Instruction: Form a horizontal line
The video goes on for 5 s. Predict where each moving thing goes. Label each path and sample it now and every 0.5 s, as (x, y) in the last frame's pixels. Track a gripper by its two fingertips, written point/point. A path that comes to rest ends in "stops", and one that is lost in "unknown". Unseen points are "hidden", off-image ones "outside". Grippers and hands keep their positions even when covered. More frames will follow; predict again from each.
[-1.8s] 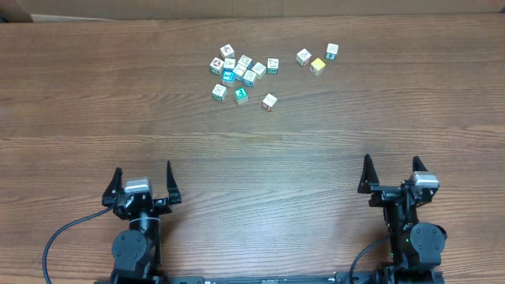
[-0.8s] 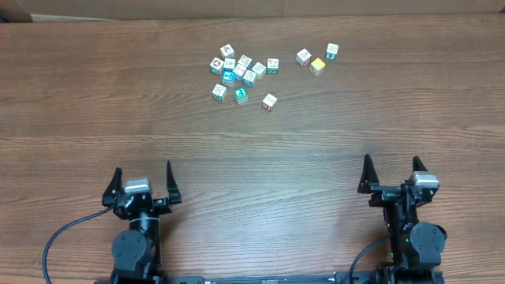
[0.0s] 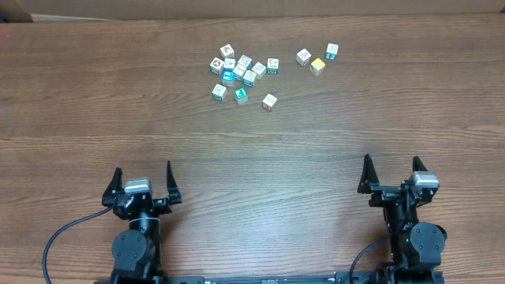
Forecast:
robot's left gripper: (121, 170)/(165, 164) (121, 170)/(165, 164) (121, 170)/(165, 164) (117, 165)/(163, 159) (77, 165)/(145, 168) (24, 148)/(120, 160) (132, 48)/(189, 73) (185, 70)/(222, 80) (206, 87)/(223, 89) (209, 83)/(229, 87) (207, 90)/(230, 96)

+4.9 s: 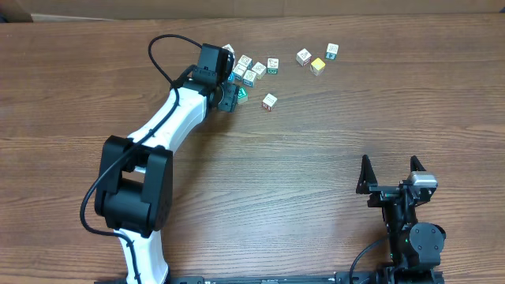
robot's left gripper: (207, 89)/(230, 95) (208, 86)/(230, 92) (204, 82)/(226, 87) (205, 82)/(226, 87) (207, 88)/(229, 93) (210, 85)/(228, 89) (212, 84)/(229, 89) (207, 84)/(236, 91) (216, 86)/(227, 89) (216, 91)/(226, 94) (210, 87)/(228, 89)

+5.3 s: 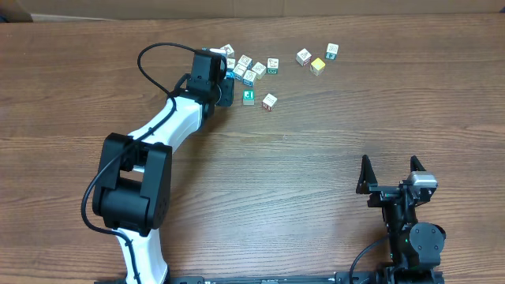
robot's left gripper: (211, 84)/(229, 85) (214, 89)/(227, 90) (216, 88)/(227, 89) (217, 89)/(226, 90) (216, 94)/(224, 95) (215, 101)/(222, 101) (218, 122)/(226, 121) (214, 118)/(220, 117) (213, 118)/(220, 117) (212, 119)/(223, 117) (212, 120)/(224, 118)

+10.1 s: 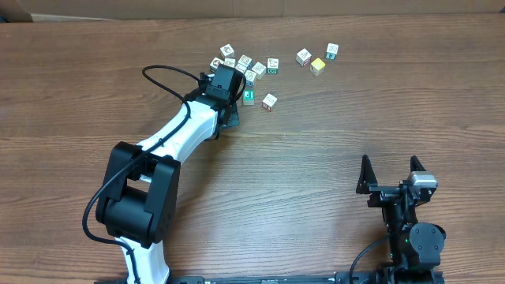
robot's left gripper: (213, 117)/(220, 116) (229, 116)/(236, 116) (231, 119)/(238, 118) (215, 121)/(222, 120) (212, 122)/(219, 121) (212, 121)/(220, 120) (212, 121)/(221, 119) (210, 121)/(223, 119) (211, 123)/(222, 122) stops

